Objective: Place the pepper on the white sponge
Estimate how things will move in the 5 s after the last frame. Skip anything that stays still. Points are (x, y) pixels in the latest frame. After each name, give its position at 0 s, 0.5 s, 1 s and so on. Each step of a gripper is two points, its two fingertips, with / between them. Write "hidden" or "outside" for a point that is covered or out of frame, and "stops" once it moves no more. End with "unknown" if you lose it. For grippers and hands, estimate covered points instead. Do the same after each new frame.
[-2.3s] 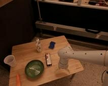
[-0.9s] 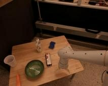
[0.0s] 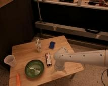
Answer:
robot's right gripper: (62, 74)/(50, 75) (48, 76)/(34, 81) (37, 82)/outside (31, 81)/outside (27, 83)/outside (25, 83)/outside (24, 84)/outside (22, 85)/outside outside (22, 85)/outside (24, 84)/outside

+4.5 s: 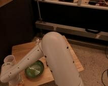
orange pepper: (19, 81) (19, 81) (19, 81) (19, 81) (19, 81) hidden hidden hidden hidden (59, 56) (59, 55)
robot's right gripper: (22, 85)/outside (24, 84)/outside (24, 84)/outside (24, 82)/outside (23, 84)/outside outside outside (28, 81)/(27, 81) (43, 70)/(42, 70) (55, 60)/(54, 60) (57, 58)/(56, 58)

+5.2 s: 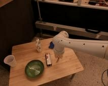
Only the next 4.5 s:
orange pepper: (59, 55) (61, 51) (60, 43) (55, 42) (53, 43) (52, 44) (52, 42) (53, 43) (52, 44) (52, 45)
robot's right gripper: (57, 58)/(56, 58) (58, 52)/(57, 52) (57, 45)/(56, 45) (52, 45)/(52, 45) (49, 46)/(49, 46) (50, 46)/(49, 46) (50, 46)/(49, 46) (51, 45)/(50, 45) (53, 47)/(48, 47) (55, 48)/(46, 47)

